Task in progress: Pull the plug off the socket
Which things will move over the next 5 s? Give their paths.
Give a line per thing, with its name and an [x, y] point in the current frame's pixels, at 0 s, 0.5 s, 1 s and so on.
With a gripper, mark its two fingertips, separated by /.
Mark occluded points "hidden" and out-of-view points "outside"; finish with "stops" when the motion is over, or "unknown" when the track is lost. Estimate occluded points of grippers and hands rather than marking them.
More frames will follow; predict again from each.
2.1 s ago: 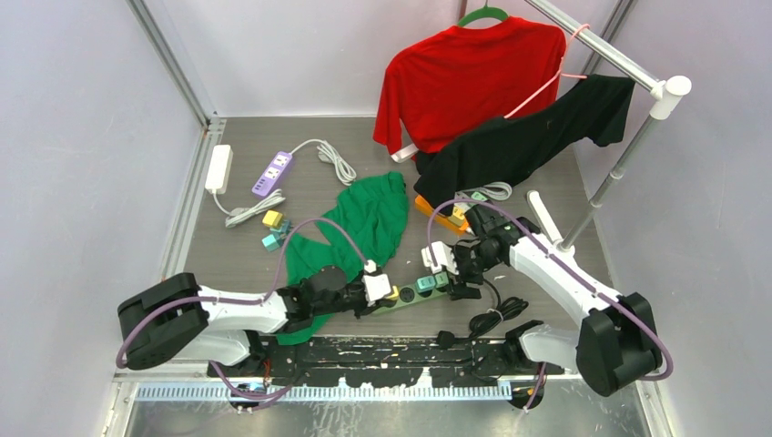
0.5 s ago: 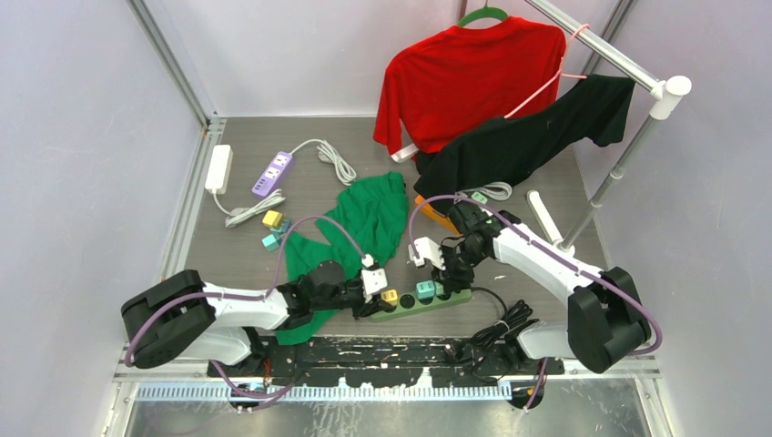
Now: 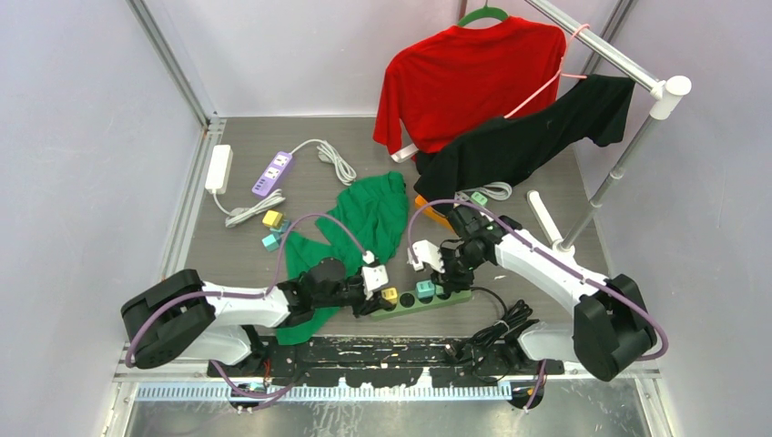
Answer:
robot's left gripper: [388, 293]/[390, 301] [385, 274]/[394, 301] [387, 272]/[394, 300] [416, 283]/[420, 311] [423, 278]/[429, 300] [430, 286]/[432, 294] [429, 283]/[431, 291] [429, 281]/[431, 289] [431, 279]/[433, 287] stops
robot's right gripper: [444, 291]/[442, 280] [442, 293]/[439, 277] [443, 283]/[442, 258] [443, 299]/[438, 265] [442, 297]/[438, 278] [441, 291]/[439, 281] [444, 288]/[442, 278] [442, 285]/[441, 275] [442, 286]/[440, 275] [447, 290]/[444, 279] [450, 281]/[449, 270]

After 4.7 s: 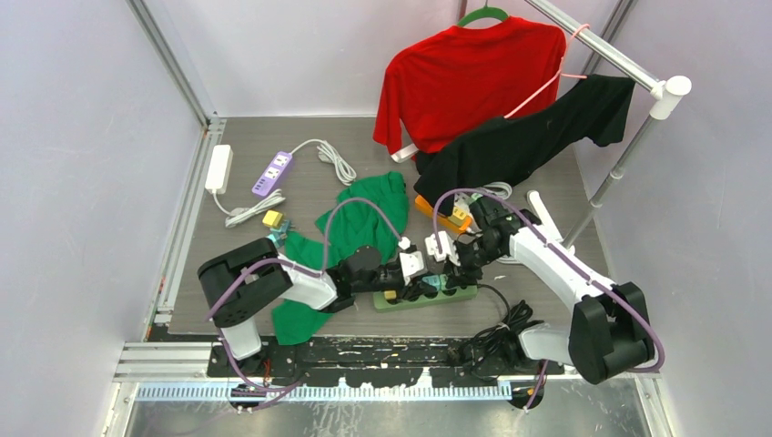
light green cube plug: [448, 281] [450, 280] [450, 279] [449, 282] [446, 282] [443, 271] [438, 266] [435, 267] [435, 268] hidden hidden
robot's left gripper: [433, 278]/[435, 286] [436, 277]/[438, 285] [436, 275]/[438, 283] [437, 276]/[439, 284] [437, 273]/[440, 281] [412, 266]/[422, 291] [383, 255]/[403, 280] [385, 256]/[406, 266] [401, 258]/[434, 267] [414, 261]/[443, 271] [429, 262]/[443, 267]
robot's right gripper: [445, 286]/[443, 275] [448, 286]/[445, 276] [450, 282]/[449, 271] [449, 279]/[448, 269] [448, 282]/[447, 272] [442, 266]/[444, 257] [434, 264]/[436, 258] stops

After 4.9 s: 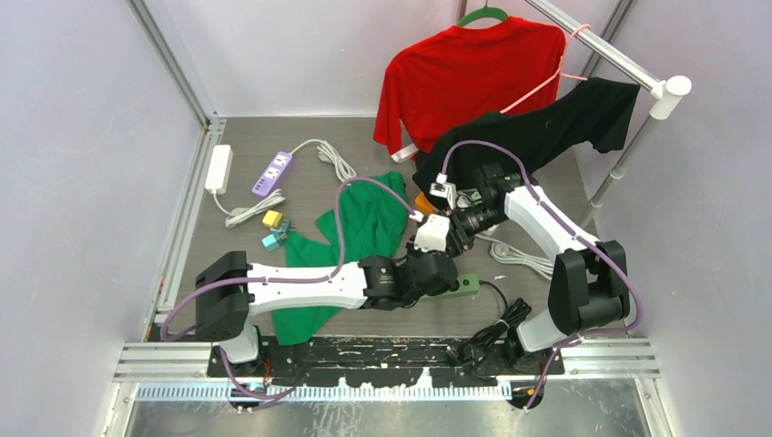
light green cube plug: hidden hidden hidden [328, 234] hidden hidden hidden hidden hidden [252, 245] [253, 246]
robot's left gripper: [429, 263]/[442, 267] [407, 269]/[421, 275] [356, 247]/[370, 249] [301, 237]/[313, 234] [273, 235]/[282, 227] [260, 248]/[268, 237] [249, 252]/[257, 240] [243, 255]/[250, 242] [243, 260]/[250, 247] [245, 252]/[252, 240] [248, 252]/[255, 241]

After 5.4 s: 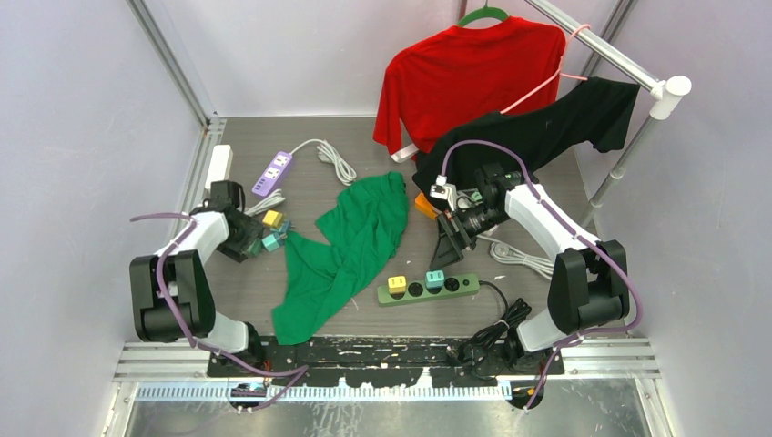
robot's left gripper: [246, 256]/[258, 238] [246, 254]/[261, 225] [282, 234]/[294, 212] [362, 257]/[374, 282] [380, 263]/[393, 295] [393, 269]/[401, 293] [404, 275]/[406, 288] stops
robot's right gripper: [430, 268]/[438, 257] [433, 268]/[441, 254] [442, 289]/[441, 261] [451, 307]/[442, 274] [436, 293]/[432, 266] [433, 287]/[431, 274] stops

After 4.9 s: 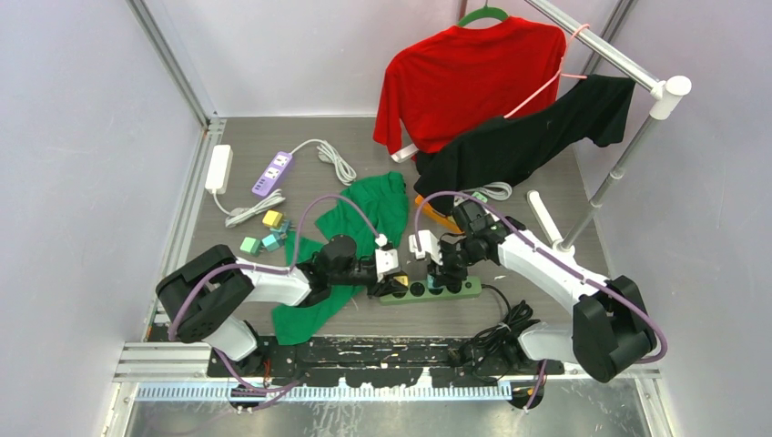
robot's left gripper: [406, 278]/[407, 286] [407, 278]/[408, 286] [408, 277]/[409, 285] [409, 277]/[410, 285] [397, 266]/[404, 286] [385, 257]/[398, 280] [386, 264]/[404, 273] [407, 267]/[436, 278] [412, 265]/[433, 271] stops
robot's right gripper: [434, 284]/[433, 273] [435, 288]/[432, 277] [438, 284]/[437, 273] [433, 287]/[431, 276] [428, 280]/[428, 271] [424, 270]/[426, 264] stops

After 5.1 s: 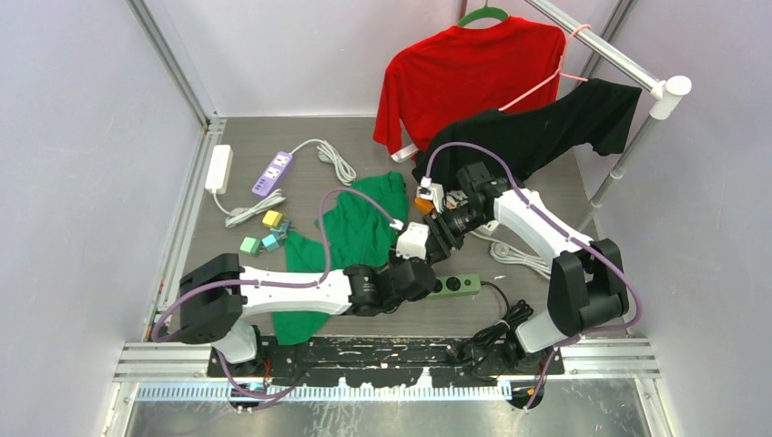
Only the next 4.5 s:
robot's left gripper: [412, 267]/[427, 272] [381, 259]/[396, 262] [334, 250]/[349, 250] [287, 258]/[301, 253] [265, 270]/[277, 261] [264, 275]/[274, 265] [264, 277]/[274, 267] [261, 280]/[278, 263] [269, 271]/[286, 252] [300, 253]/[316, 238]

